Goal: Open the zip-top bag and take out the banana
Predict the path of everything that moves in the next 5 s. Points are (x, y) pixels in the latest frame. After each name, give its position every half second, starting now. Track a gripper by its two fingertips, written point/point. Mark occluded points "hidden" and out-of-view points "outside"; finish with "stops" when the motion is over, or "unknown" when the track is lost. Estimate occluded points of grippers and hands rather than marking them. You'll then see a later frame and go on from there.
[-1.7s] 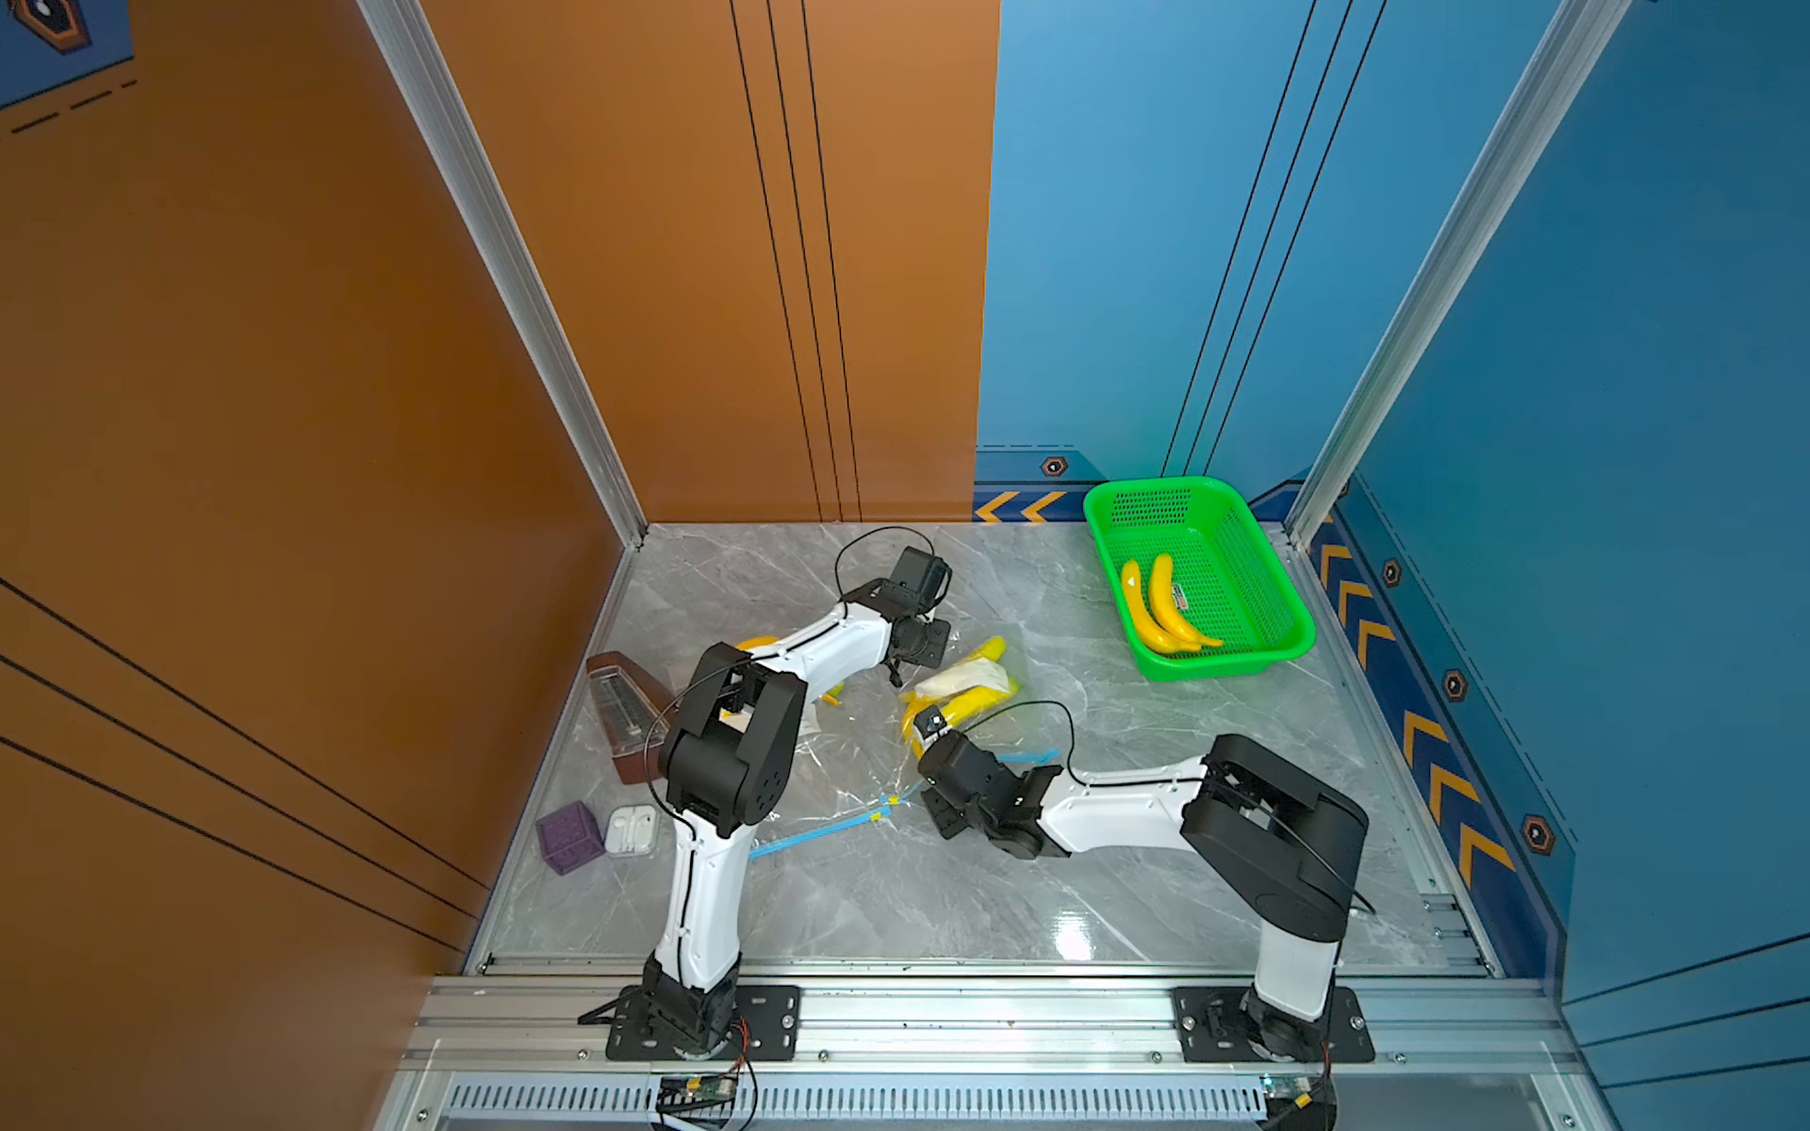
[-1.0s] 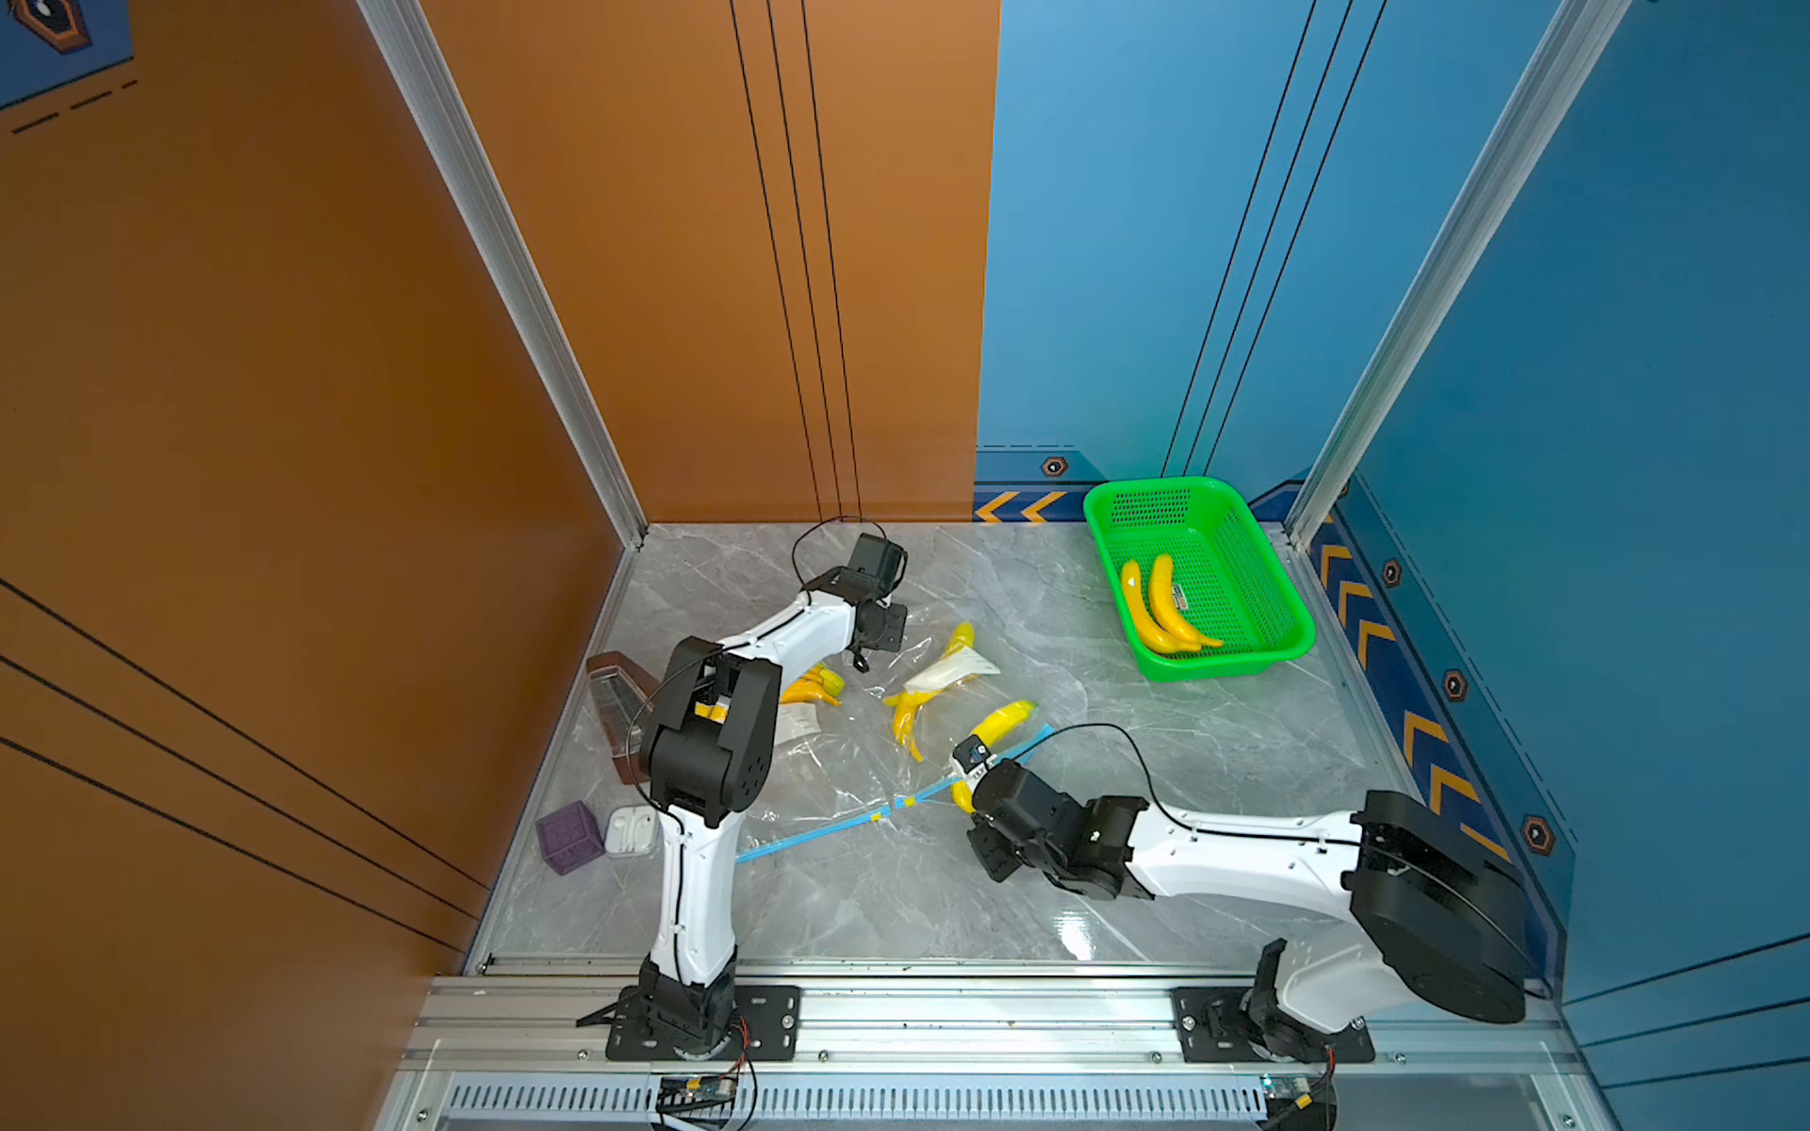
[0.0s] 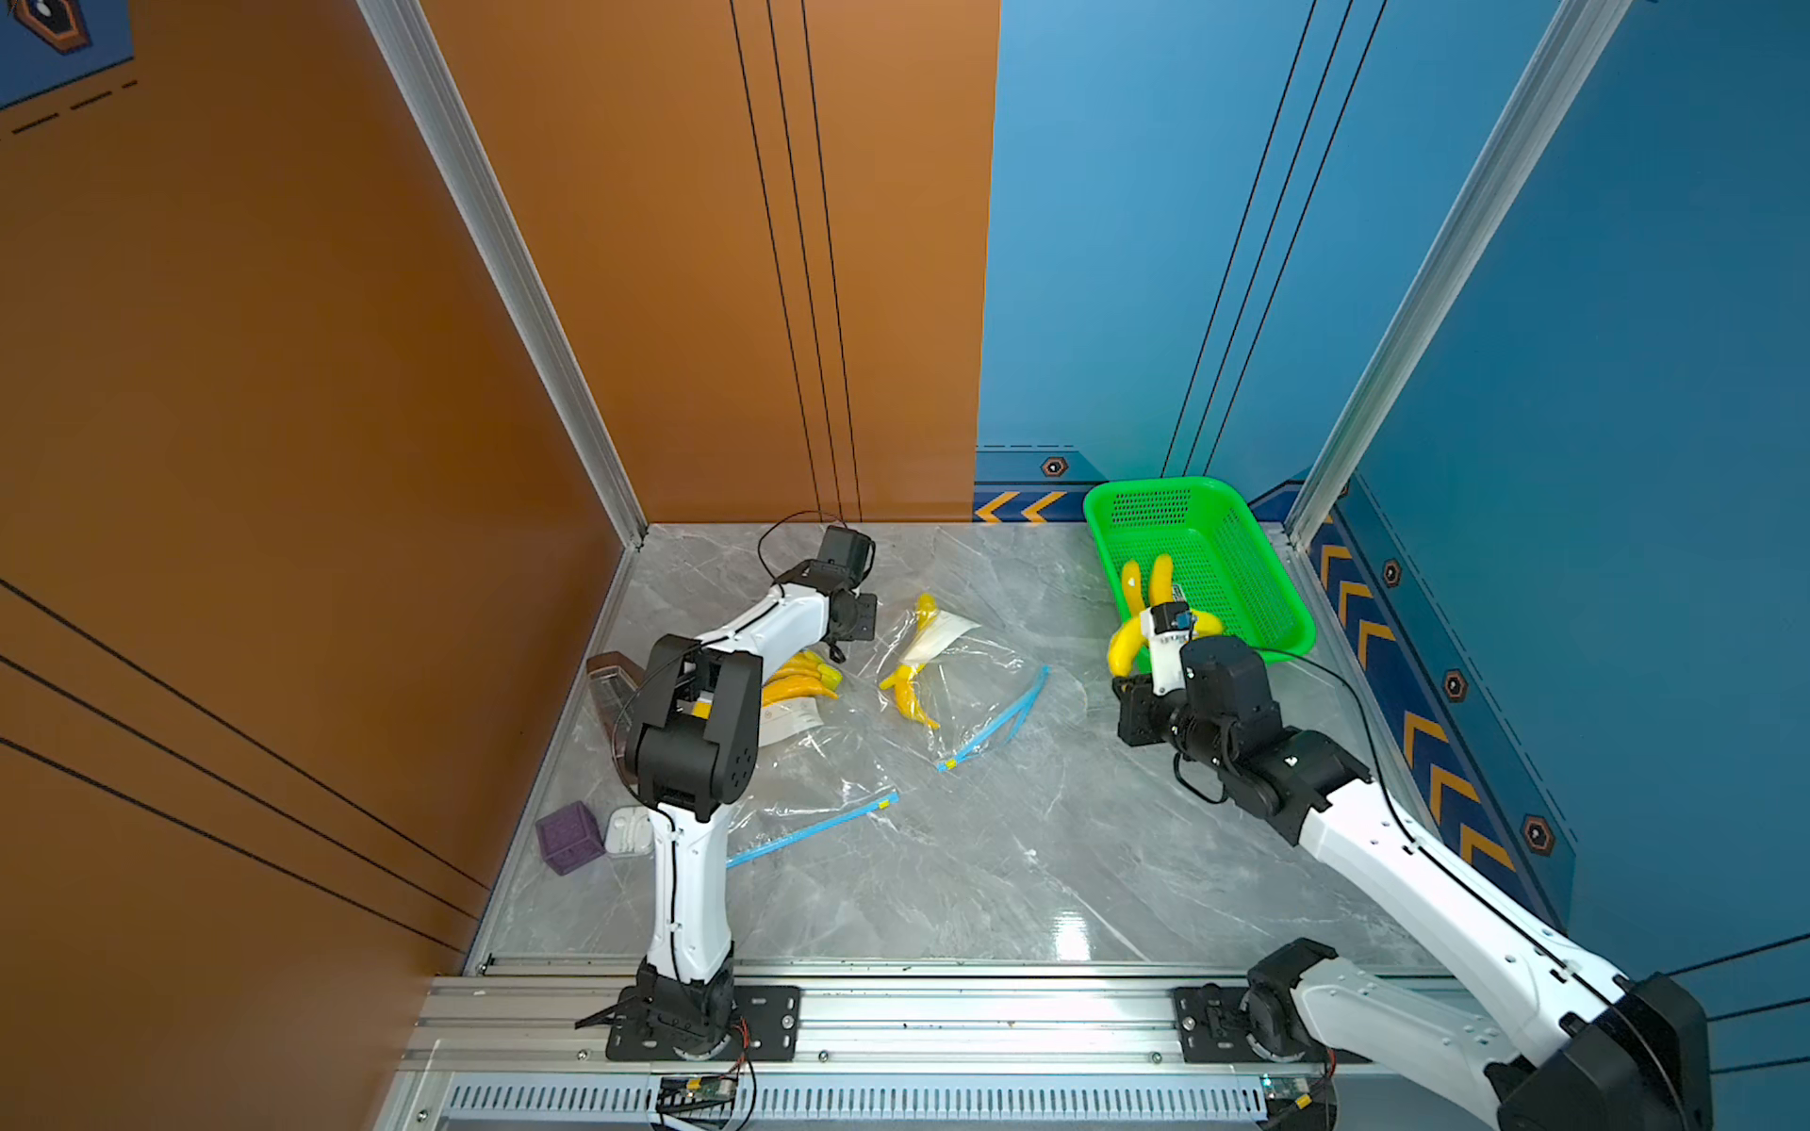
yellow banana: (1151, 625) (1169, 607) (1183, 612) (1183, 624) (1187, 627) (1196, 617) (1212, 609) (1206, 604) (1191, 607) (1182, 617) (1180, 623)
robot's right gripper: (1114, 685)/(1117, 685) (1125, 615)/(1130, 613) (1156, 625)/(1164, 622) (1142, 647)/(1169, 638) (1173, 610)/(1209, 628) (1146, 586)/(1176, 602) (1146, 590)/(1184, 607) (1154, 591)/(1182, 603) (1153, 608)/(1171, 612) (1159, 641)/(1181, 636) (1166, 638)/(1207, 628)

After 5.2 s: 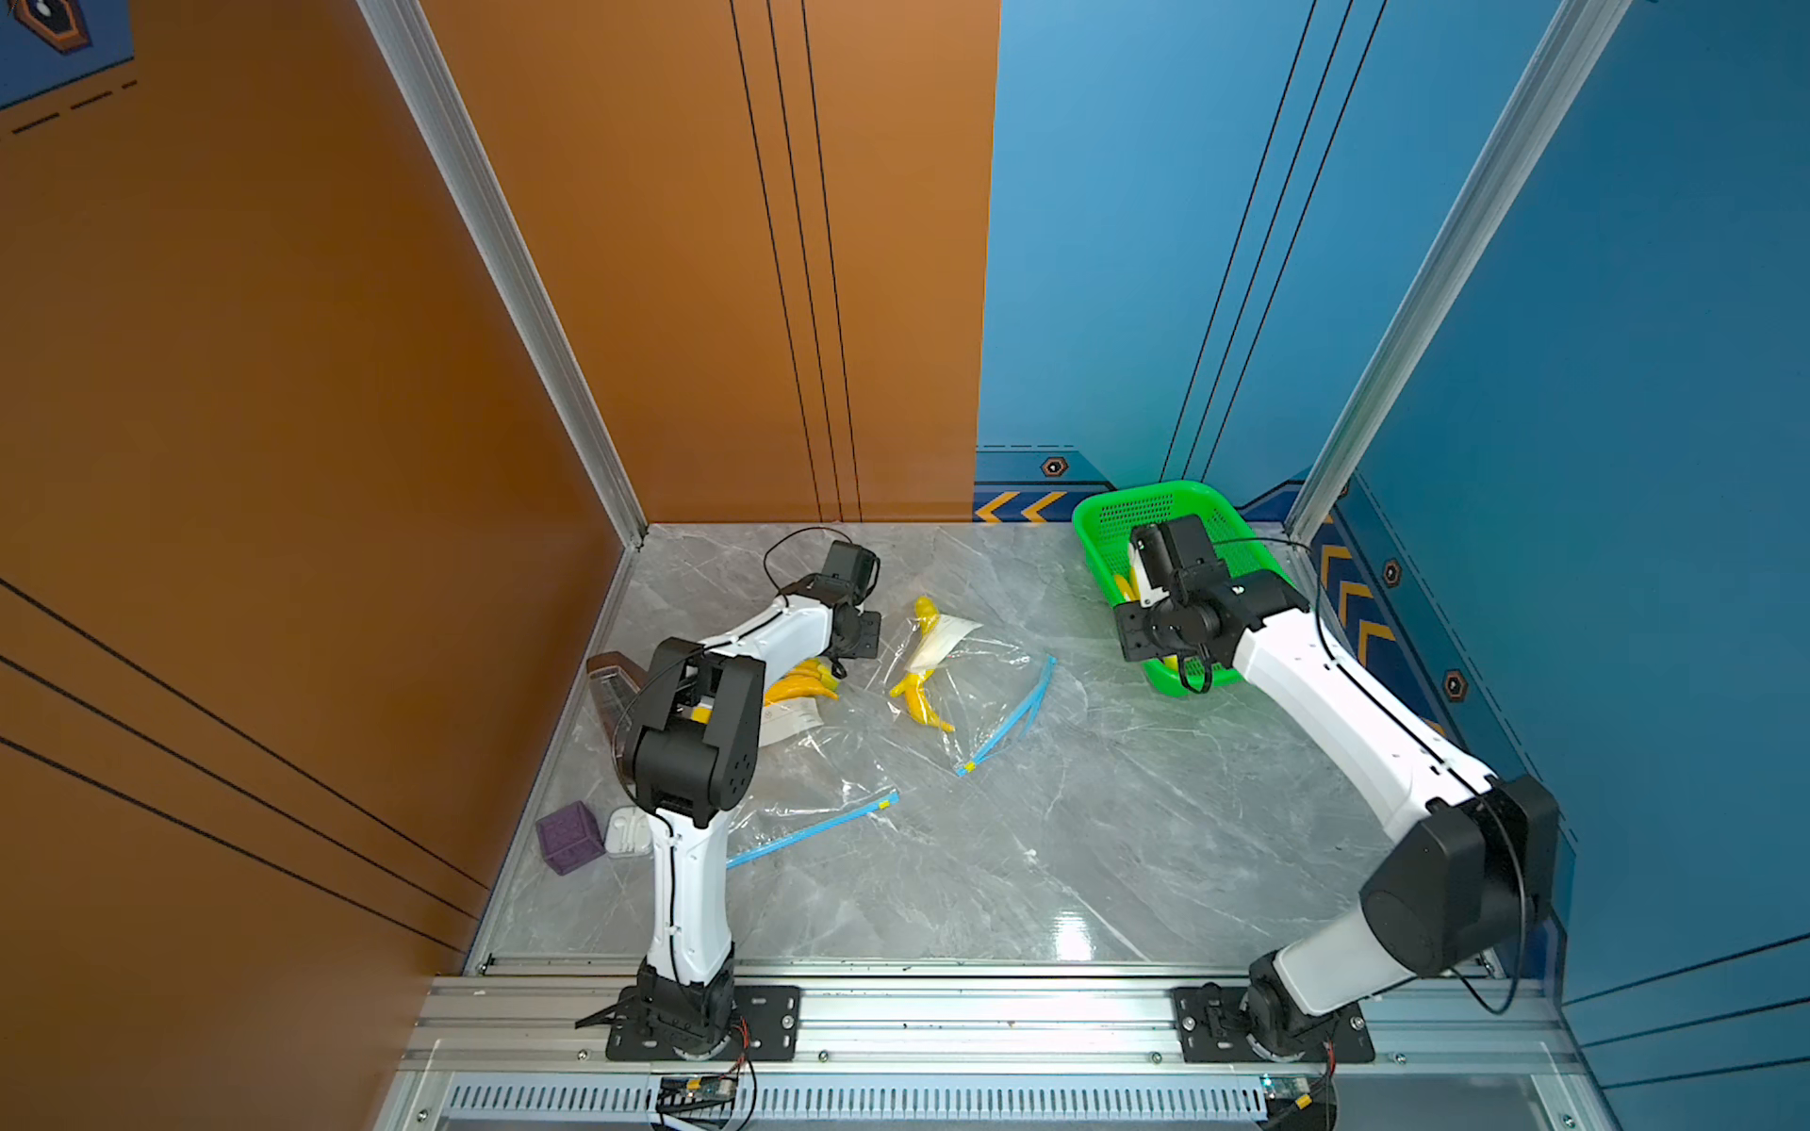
robot's left gripper: (852, 640)/(852, 640) (862, 642)/(862, 642) (876, 645)/(876, 645) (876, 645)/(876, 645) (876, 645)/(876, 645) (876, 646)/(877, 646) (895, 653)/(896, 653) (901, 679)/(901, 679) stops
robot's right gripper: (1126, 633)/(1168, 626) (1028, 730)/(1053, 724) (992, 740)/(1016, 731) (1029, 750)/(1056, 741) (1014, 767)/(1038, 757) (1014, 785)/(1038, 773) (962, 745)/(990, 730) (942, 752)/(970, 736) (967, 721)/(992, 709) (952, 735)/(976, 720) (931, 746)/(959, 728)

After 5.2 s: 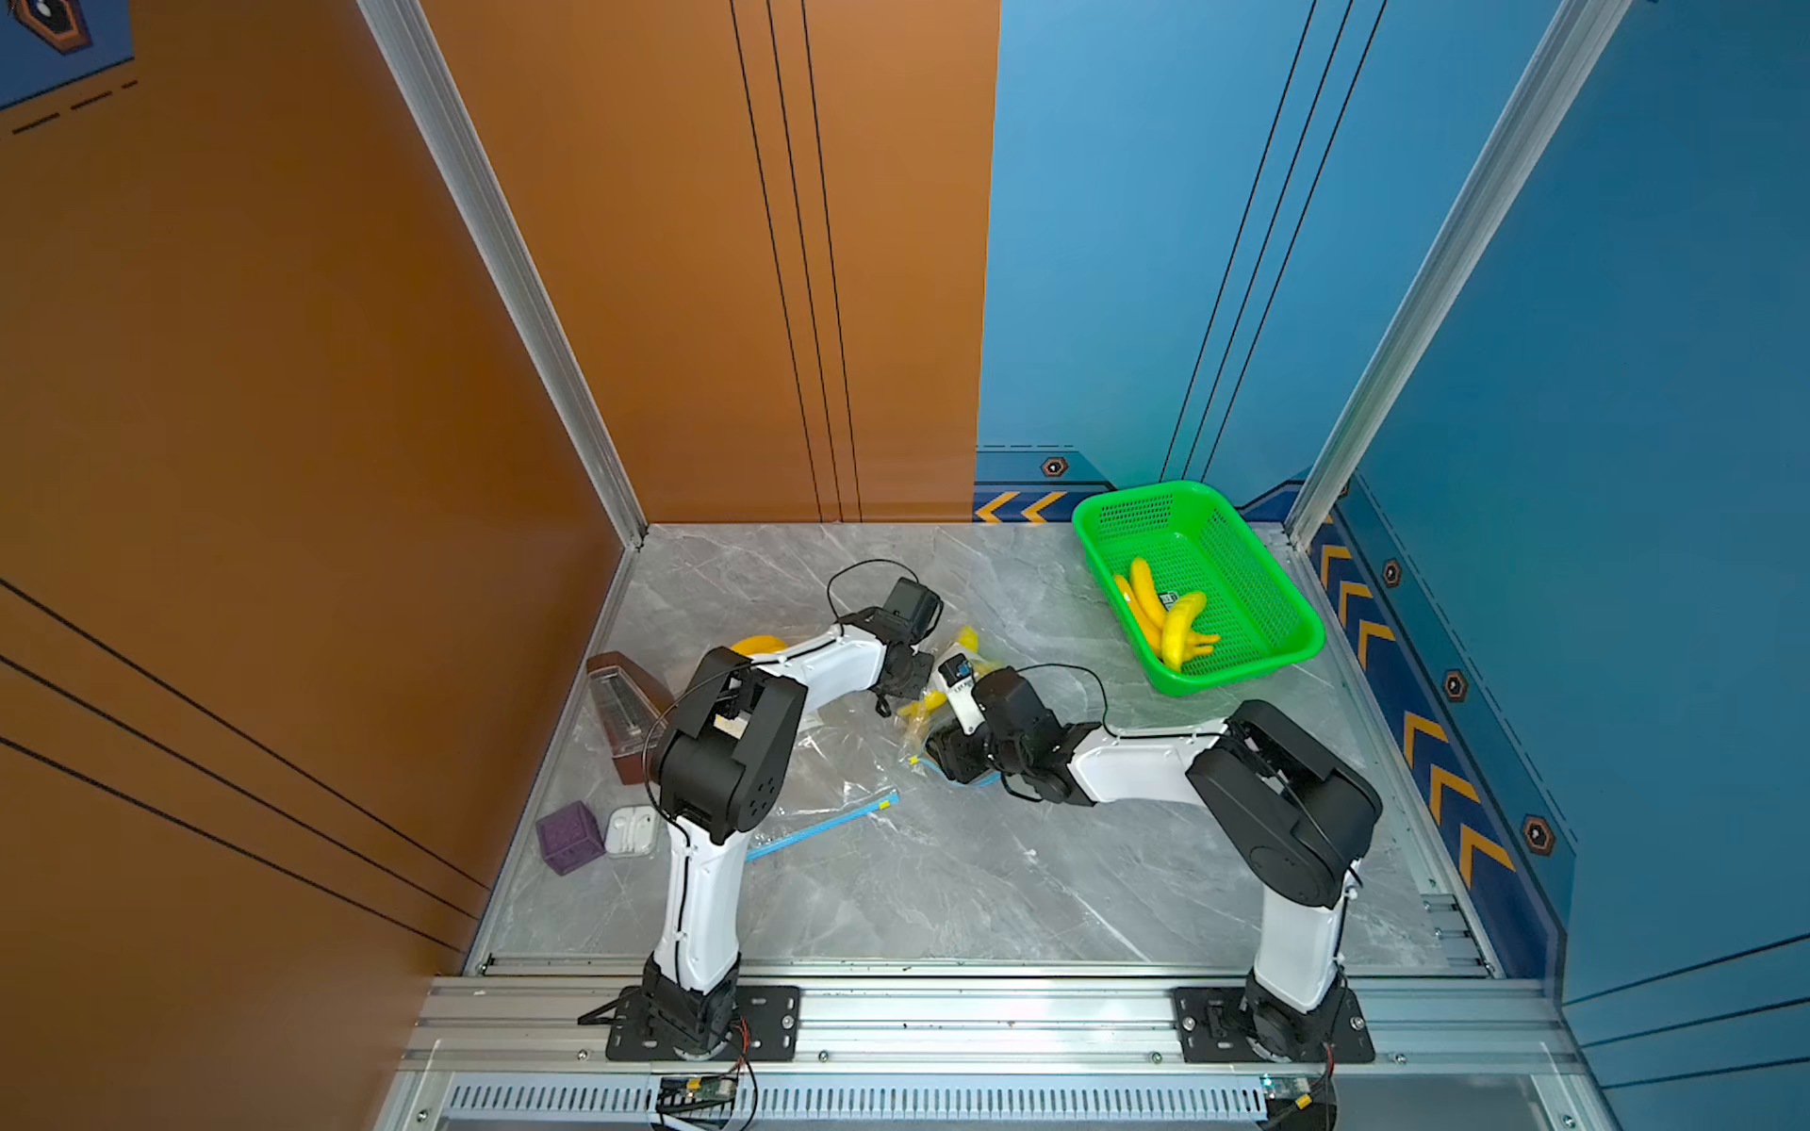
yellow banana: (1179, 625) (1179, 625) (1179, 625) (1179, 625) (1179, 625) (1179, 625) (1179, 625) (1179, 625) (1179, 625) (1145, 628) (1120, 622)
yellow banana: (939, 704) (944, 699) (947, 701) (967, 719) (991, 742) (1037, 698) (1089, 638) (1135, 600) (1160, 604) (1140, 622) (1128, 631)
green plastic basket: (1194, 585) (1194, 585) (1194, 585) (1194, 585) (1194, 585) (1194, 585) (1194, 585) (1194, 585) (1194, 585) (1171, 591) (1148, 594)
yellow banana: (1142, 619) (1142, 619) (1142, 619) (1142, 619) (1142, 619) (1142, 619) (1142, 619) (1142, 619) (1142, 619) (1114, 625) (1089, 625)
yellow banana: (1159, 608) (1159, 608) (1159, 608) (1159, 608) (1159, 608) (1159, 608) (1159, 608) (1159, 608) (1158, 608) (1126, 614) (1103, 614)
robot's left gripper: (900, 678)/(900, 678) (900, 677)/(900, 677) (894, 675)/(894, 675) (854, 651)/(854, 651) (844, 639)/(844, 639) (823, 623)/(823, 623) (833, 624)/(833, 624) (847, 637)/(847, 637) stops
robot's right gripper: (924, 743)/(953, 726) (912, 752)/(931, 737) (934, 755)/(939, 751) (966, 778)/(970, 775) (998, 805)/(1002, 802) (1009, 828)/(1013, 825) (1044, 757)/(1049, 755) (1112, 640)/(1118, 639) (1160, 617)/(1165, 616) (1116, 639)/(1123, 637) (1086, 642)/(1109, 633)

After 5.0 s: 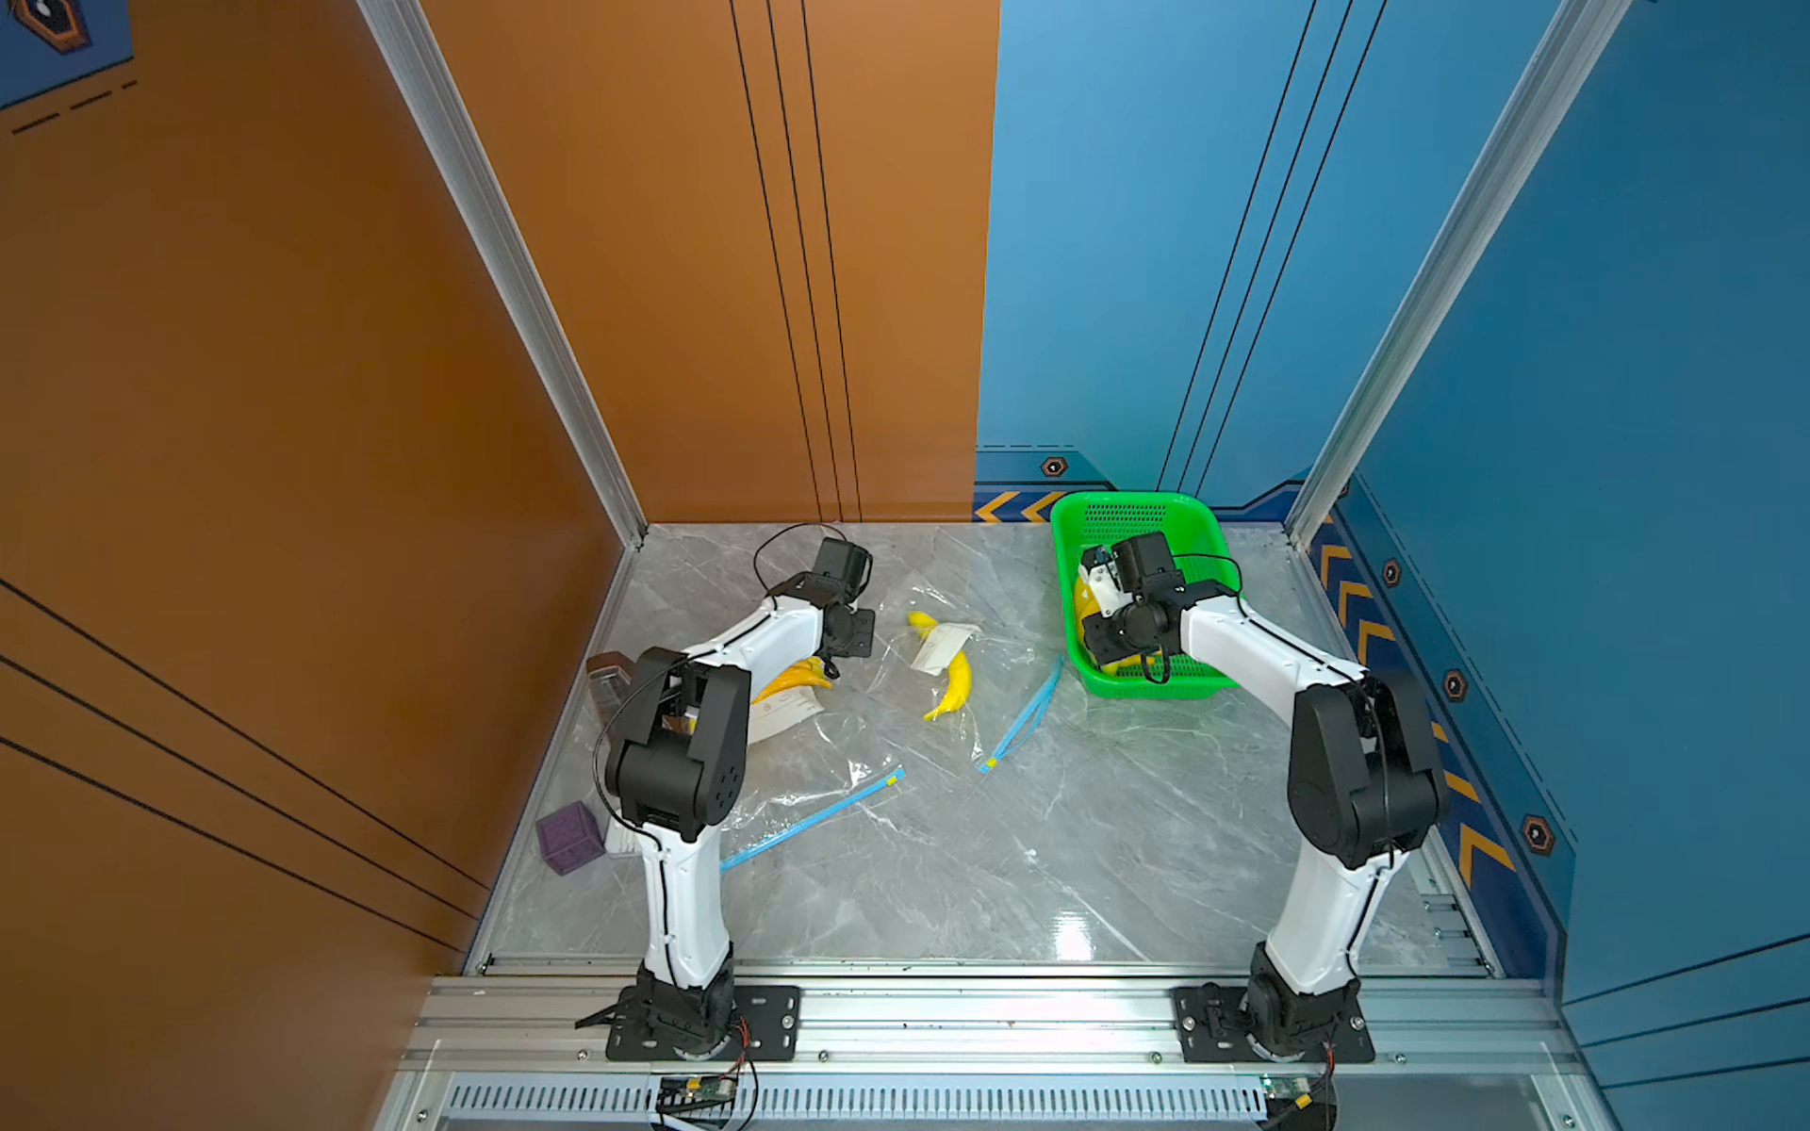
yellow banana: (950, 664) (950, 664) (952, 665) (954, 666) (956, 667) (954, 667) (955, 667) (955, 666) (953, 664) (953, 660) (989, 643)
robot's left gripper: (846, 638)/(846, 638) (848, 638)/(848, 638) (849, 638)/(849, 638) (861, 641)/(861, 641) (861, 641)/(861, 641) (866, 644)/(866, 644) (896, 671)/(896, 671) (898, 678)/(898, 678) (899, 677)/(899, 677) (886, 672)/(886, 672) (836, 647)/(836, 647)
robot's right gripper: (1086, 642)/(1109, 633) (1045, 704)/(1072, 694) (1027, 733)/(1053, 725) (996, 716)/(1025, 708) (1035, 736)/(1066, 730) (1001, 721)/(1033, 714) (957, 699)/(993, 692) (941, 689)/(968, 681) (942, 691)/(977, 681) (961, 685)/(982, 680) (1012, 669)/(1034, 667)

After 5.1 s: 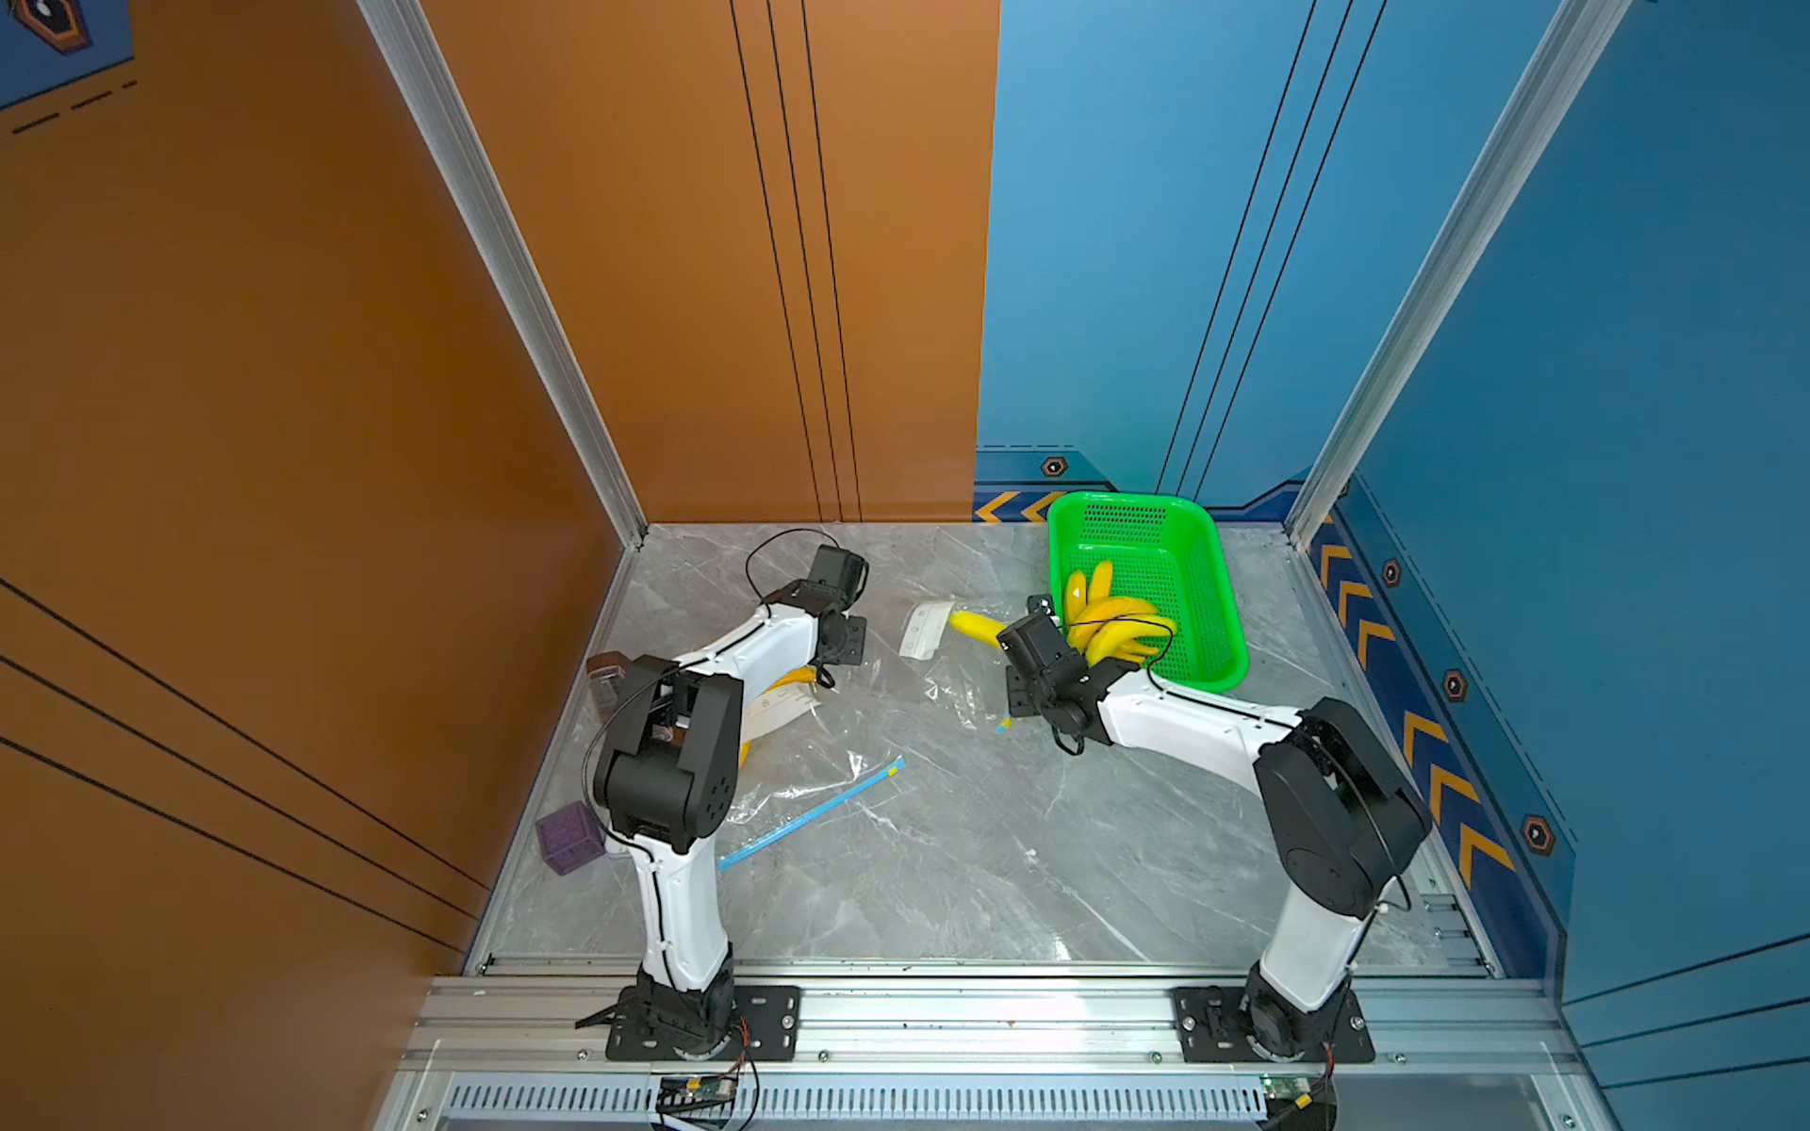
yellow banana: (998, 639) (998, 660) (1082, 583) (1178, 579) (1157, 596) (1145, 606) (1168, 612) stops
clear zip-top bag with blue seal: (953, 650) (934, 631) (919, 612) stops
bunch of yellow bananas: (750, 690) (750, 690) (750, 690) (750, 690) (750, 690) (750, 690) (750, 690) (750, 690) (750, 690) (766, 695) (786, 701)
robot's left gripper: (831, 644)/(831, 644) (806, 631)/(806, 631) (794, 617)/(798, 617) (778, 612)/(815, 610) (776, 613)/(818, 611) (776, 614)/(818, 612) (783, 615)/(836, 614) (781, 610)/(853, 608) (801, 758)/(869, 769) (834, 756)/(867, 760) (868, 764)/(868, 765)
robot's right gripper: (1024, 678)/(1046, 676) (1039, 698)/(1062, 694) (1109, 627)/(1135, 625) (1209, 614)/(1228, 606) (1177, 632)/(1191, 618) (1132, 634)/(1157, 615) (1169, 628)/(1207, 626) (1074, 656)/(1119, 655) (1020, 690)/(1061, 690) stops

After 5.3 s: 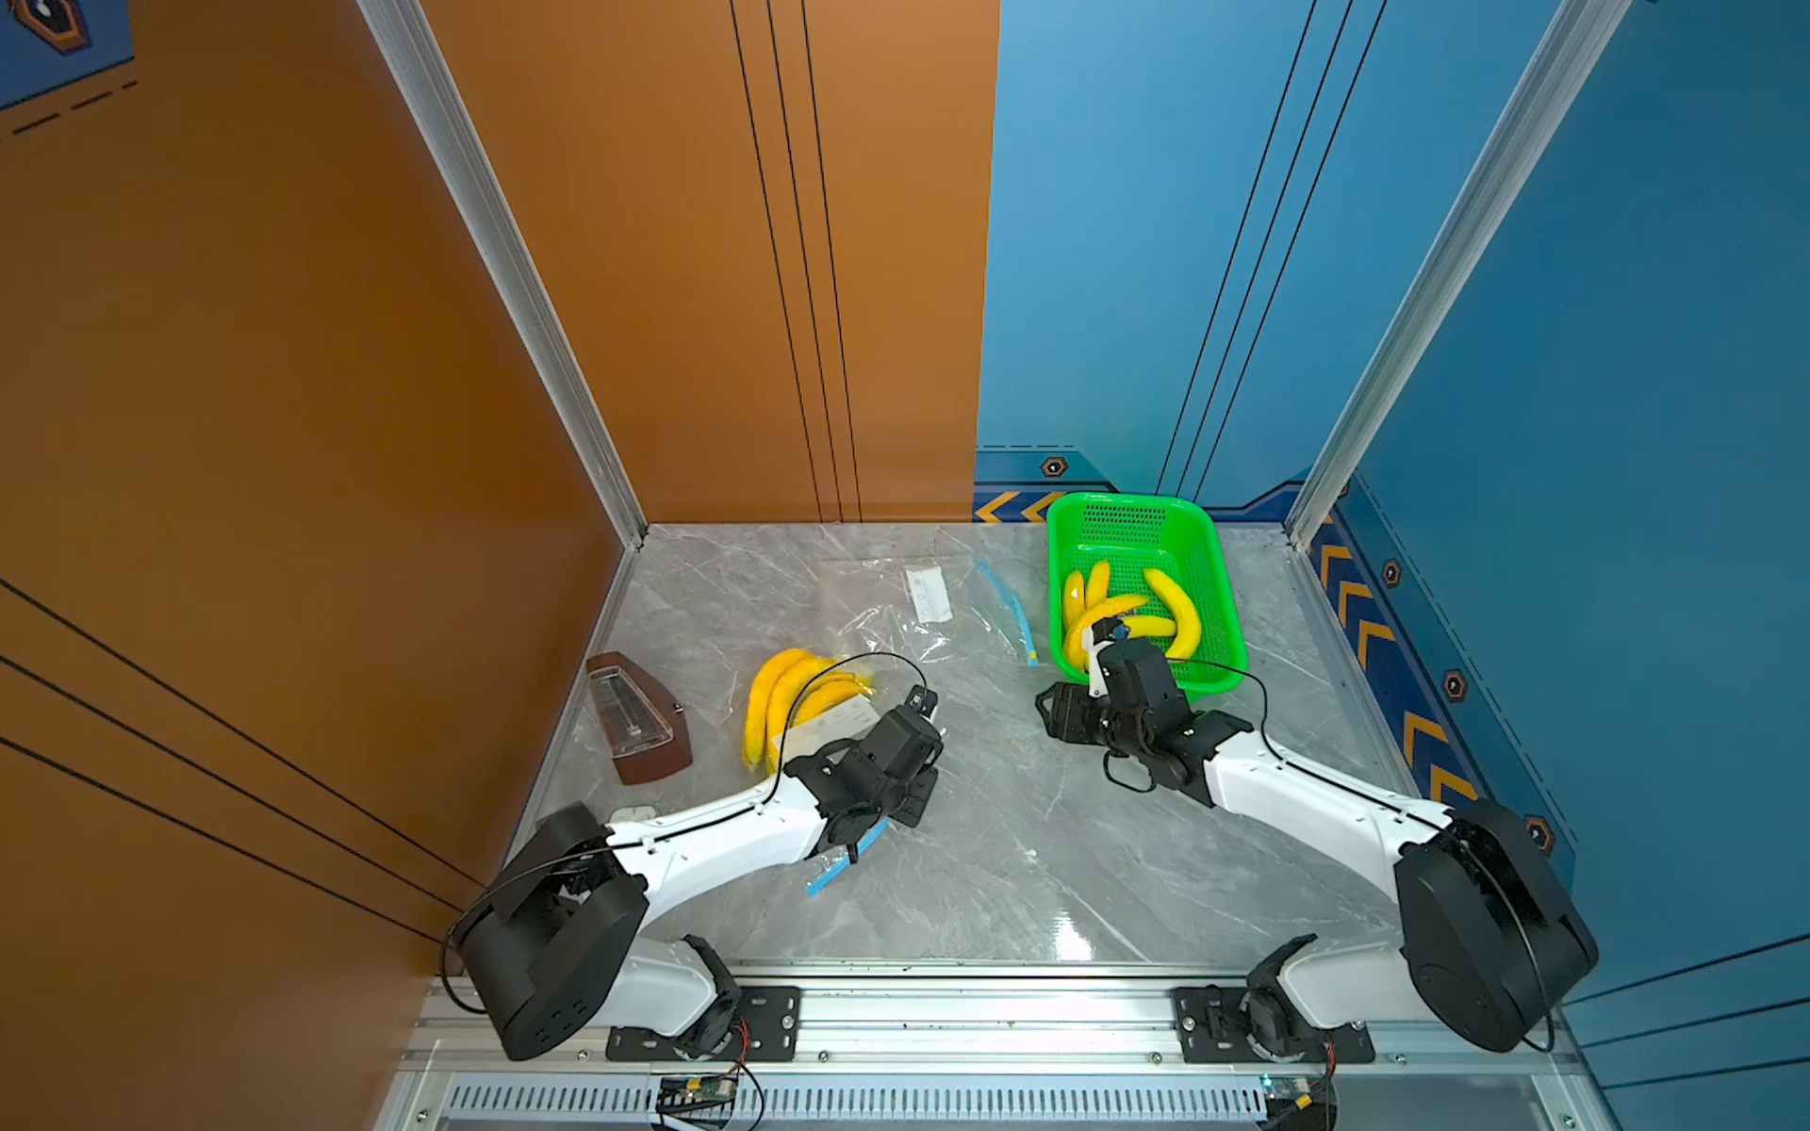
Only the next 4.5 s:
bunch of yellow bananas: (797, 704) (812, 712) (825, 719) (832, 724) (831, 723) (829, 719) (833, 722) stops
robot's left gripper: (909, 770)/(909, 770) (917, 784)/(917, 784) (921, 788)/(921, 788) (930, 800)/(930, 800) (916, 794)/(929, 803) (908, 766)/(949, 804) (925, 753)/(955, 784) (935, 747)/(951, 763) stops
robot's right gripper: (1036, 701)/(1073, 705) (975, 728)/(1002, 728) (941, 755)/(967, 744) (943, 765)/(957, 752) (942, 759)/(943, 758) (959, 723)/(960, 723) (949, 735)/(950, 735) stops

